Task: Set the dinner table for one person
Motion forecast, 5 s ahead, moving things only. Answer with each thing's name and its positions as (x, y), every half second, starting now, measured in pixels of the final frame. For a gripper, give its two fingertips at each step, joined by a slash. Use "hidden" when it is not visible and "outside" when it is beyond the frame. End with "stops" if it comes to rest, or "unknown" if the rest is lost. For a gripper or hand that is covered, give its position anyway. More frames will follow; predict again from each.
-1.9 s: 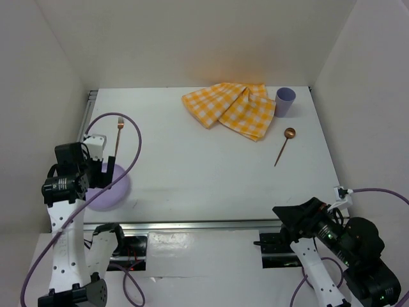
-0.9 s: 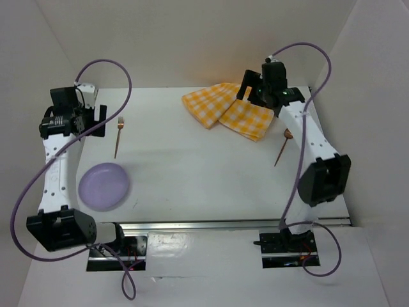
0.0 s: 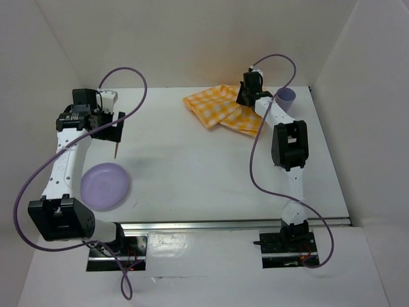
yellow checkered cloth: (229, 109) (194, 168) (187, 182) (187, 184) (188, 183) (201, 175) (199, 176) (199, 175) (203, 170) (202, 134) (232, 150)
robot's left gripper: (97, 133)/(120, 137) (116, 135)/(135, 140) (125, 162)/(141, 170) (124, 170)/(140, 179) (123, 169)/(139, 178) (130, 161)/(145, 169) (146, 144)/(160, 147) (137, 162)/(152, 164) (153, 163)/(153, 163) (135, 99)/(135, 99) (114, 113)/(114, 113)
robot's right gripper: (239, 100)/(239, 100) (198, 145)/(219, 145) (200, 124)/(221, 125) (202, 133)/(219, 133) (205, 141)/(216, 141) (237, 140)/(237, 140) (235, 139)/(235, 139) (237, 138)/(237, 138) (237, 134)/(237, 134) (263, 99)/(263, 99) (287, 106)/(287, 106)

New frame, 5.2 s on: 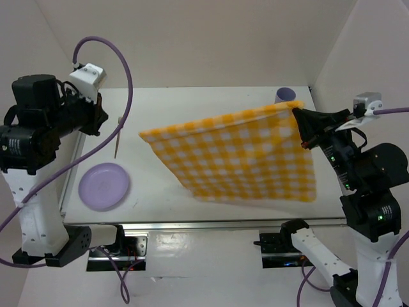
yellow checkered cloth: (242, 155) (270, 179) (260, 180) (261, 179) (262, 177) (246, 171) (216, 161) (203, 155) (197, 150) (192, 151) (194, 153)
robot's left gripper: (109, 113)/(109, 113) (175, 137)/(183, 148) (193, 185)/(200, 195) (198, 190)/(208, 200) (206, 193)/(206, 193) (183, 161)/(183, 161) (138, 127)/(138, 127) (121, 123)/(121, 123) (126, 101)/(126, 101) (150, 104)/(150, 104) (137, 103)/(155, 110)
robot's right gripper: (294, 105)/(294, 105) (260, 116)/(260, 116) (262, 119)/(262, 119) (267, 117)/(267, 117) (273, 115)/(273, 115) (279, 113)/(279, 113) (277, 112)/(277, 112) (276, 119)/(276, 119) (251, 95)/(251, 95) (238, 106)/(238, 106) (231, 98)/(242, 98)

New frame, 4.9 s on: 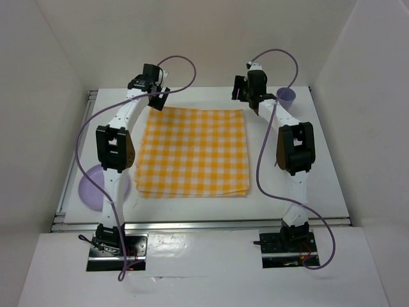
purple plate: (104, 186) (104, 186) (104, 186) (104, 186) (104, 186) (104, 186) (102, 186) (105, 185) (111, 171) (146, 144) (193, 150)
robot's left gripper: (139, 100)/(157, 107) (139, 142)/(157, 149) (144, 158)/(161, 164) (145, 153)/(162, 160) (105, 131)/(124, 135) (63, 184)/(82, 183) (78, 192)/(84, 191) (83, 187)/(83, 187) (89, 173)/(89, 173) (119, 140)/(119, 140) (186, 136)/(186, 136)
robot's right gripper: (232, 94)/(244, 95) (230, 148)/(230, 148) (239, 161)/(239, 161) (242, 162)/(242, 162) (221, 143)/(232, 143) (209, 150)/(220, 149) (209, 150)/(220, 149) (212, 149)/(223, 148) (214, 149)/(226, 148) (226, 141)/(239, 142) (252, 133)/(265, 137)

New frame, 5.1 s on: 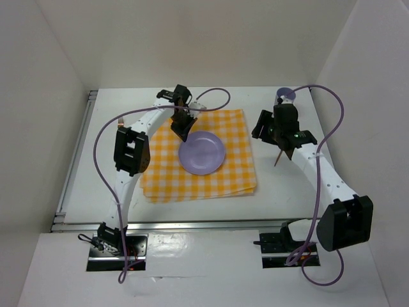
copper spoon: (284, 145) (284, 145) (284, 145) (284, 145) (282, 144) (280, 147) (256, 147) (234, 154) (231, 156) (230, 150) (232, 149)
robot's left gripper: (185, 141)/(185, 141) (181, 141)/(181, 141) (170, 129)/(186, 138) (114, 108)/(136, 111) (103, 145)/(124, 145) (97, 145)/(118, 144) (96, 146)/(117, 144) (96, 146)/(117, 144) (95, 146)/(116, 144) (95, 146)/(116, 144) (95, 142)/(116, 140)
robot's right gripper: (253, 132)/(266, 136) (253, 136)/(266, 140) (258, 142)/(276, 149) (270, 146)/(287, 153) (281, 147)/(281, 147) (282, 152)/(282, 152) (245, 144)/(245, 144) (232, 158)/(232, 158) (231, 159)/(231, 159) (231, 152)/(231, 152) (227, 152)/(236, 152)

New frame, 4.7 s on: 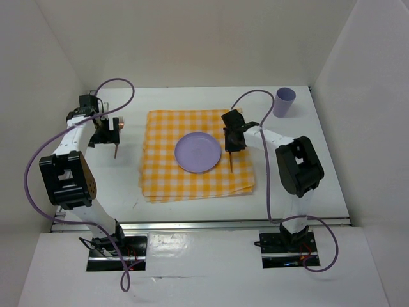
copper fork: (118, 136) (118, 136) (118, 136) (122, 137) (137, 142) (152, 146) (162, 151) (162, 155) stops
robot's left gripper: (95, 146)/(116, 144) (96, 139)/(116, 138) (108, 136)/(123, 137) (120, 140)/(120, 140) (123, 143)/(123, 143) (148, 138)/(148, 138) (164, 155)/(164, 155) (163, 158)/(163, 158) (162, 160)/(163, 160) (157, 155)/(169, 155) (150, 131)/(163, 132)
robot's right gripper: (231, 150)/(231, 150) (224, 152)/(239, 152) (224, 130)/(240, 131) (226, 124)/(243, 124) (230, 123)/(248, 124) (232, 123)/(250, 124) (237, 126)/(256, 128) (238, 126)/(257, 128) (237, 127)/(258, 129) (245, 115)/(266, 119) (287, 93)/(302, 101)

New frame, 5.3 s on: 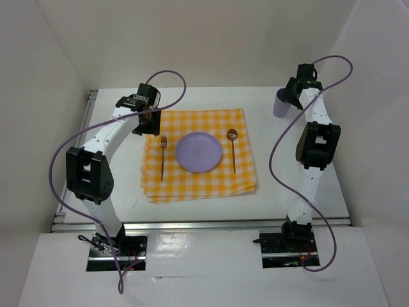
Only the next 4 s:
purple cup: (284, 102) (280, 105) (239, 101) (227, 114) stops
robot's left gripper: (142, 134)/(155, 135) (139, 133)/(152, 134) (137, 133)/(150, 134) (131, 133)/(144, 134) (132, 134)/(145, 134) (132, 135)/(145, 135) (119, 135)/(132, 134) (90, 155)/(103, 151) (91, 155)/(104, 151)
robot's right gripper: (285, 101)/(298, 107) (293, 104)/(293, 104) (254, 95)/(254, 95) (236, 108)/(236, 108) (230, 112)/(239, 112) (225, 103)/(245, 102) (280, 110)/(301, 120) (278, 142)/(296, 155) (277, 146)/(294, 160)

